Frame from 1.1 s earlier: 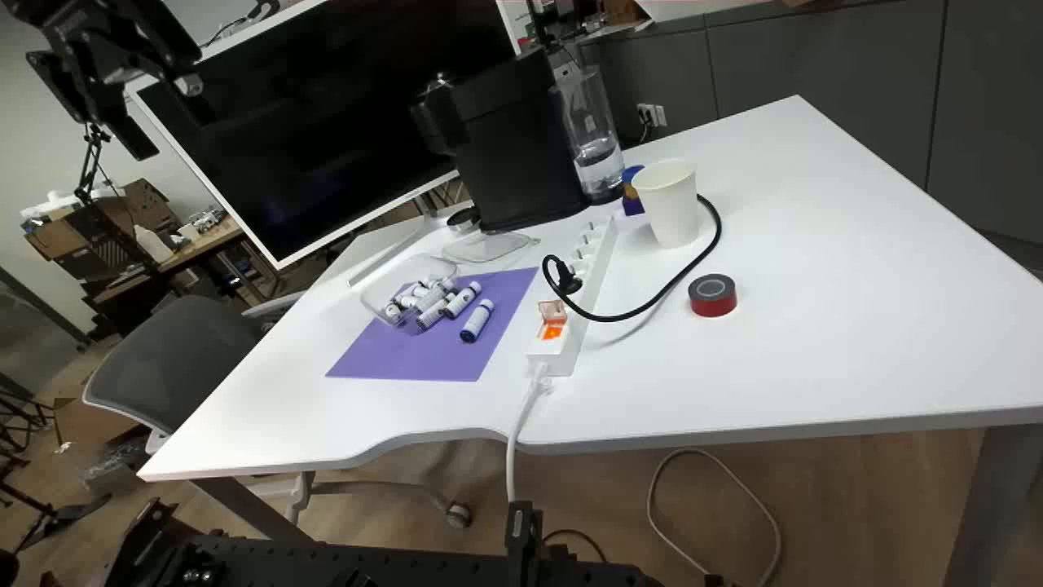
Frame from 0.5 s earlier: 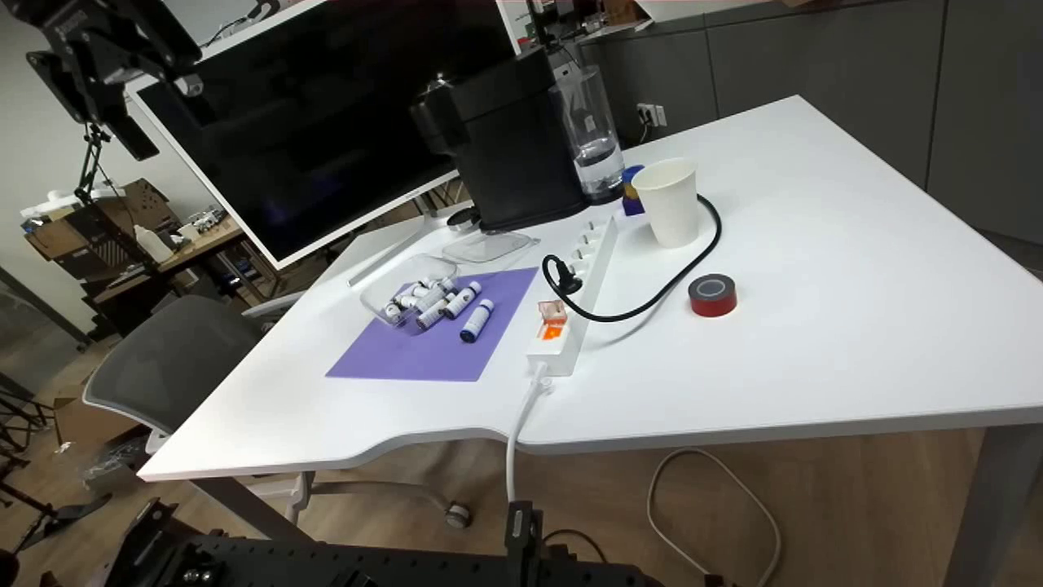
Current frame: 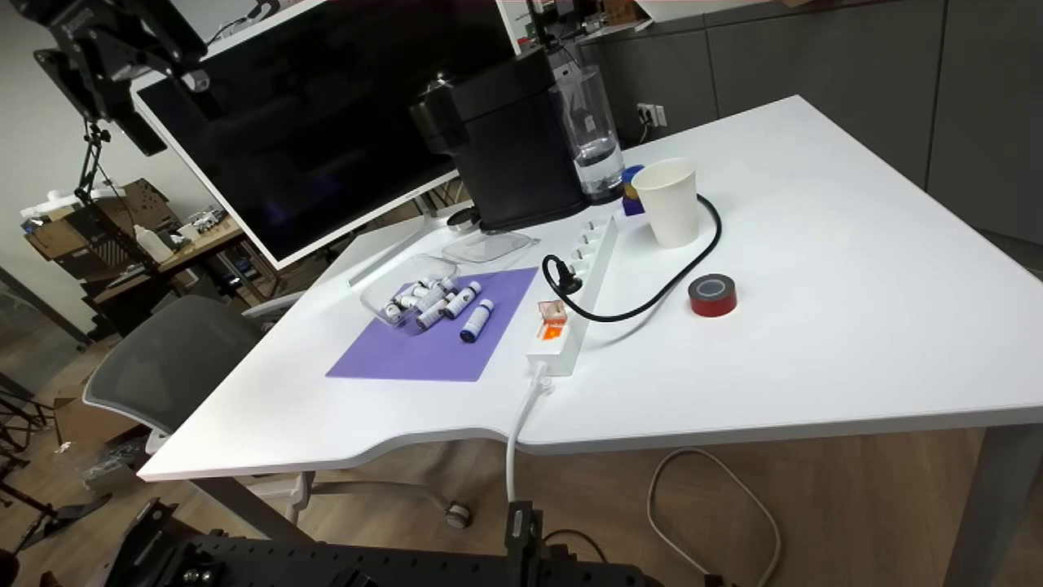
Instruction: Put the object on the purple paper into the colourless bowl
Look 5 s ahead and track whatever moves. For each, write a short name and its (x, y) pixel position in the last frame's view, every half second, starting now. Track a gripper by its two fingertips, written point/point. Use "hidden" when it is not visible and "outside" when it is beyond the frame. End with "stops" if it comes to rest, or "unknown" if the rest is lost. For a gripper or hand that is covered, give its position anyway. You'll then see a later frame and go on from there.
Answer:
small white bottle with dark cap: (476, 321) (476, 321) (476, 321) (476, 321) (476, 321) (476, 321) (477, 321) (479, 321) (478, 316) (446, 259) (396, 249)
gripper: (217, 118)/(162, 148) (326, 125)/(274, 153) (418, 190)/(365, 211) (435, 206)/(382, 226) (461, 237)/(410, 254) (497, 280)/(449, 295) (508, 297)/(462, 312) (510, 310)/(475, 321) (495, 311)/(482, 315) (463, 248)/(450, 254) (405, 239)/(392, 246)

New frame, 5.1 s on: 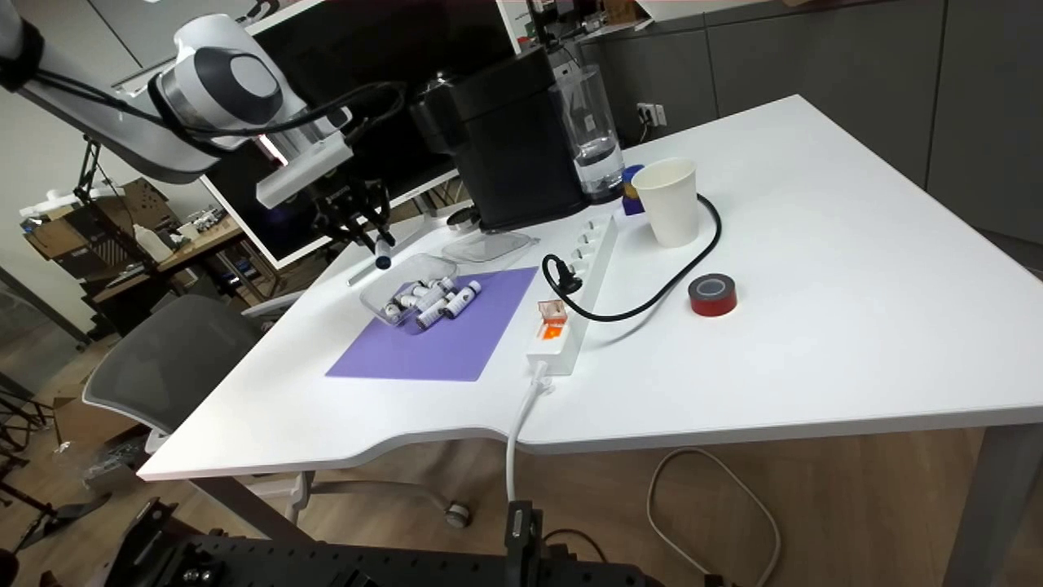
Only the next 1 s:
small white bottle with dark cap: (381, 249) (401, 276) (404, 292)
gripper: (393, 244)/(381, 252) (408, 262)/(396, 271) (437, 264)/(409, 282)

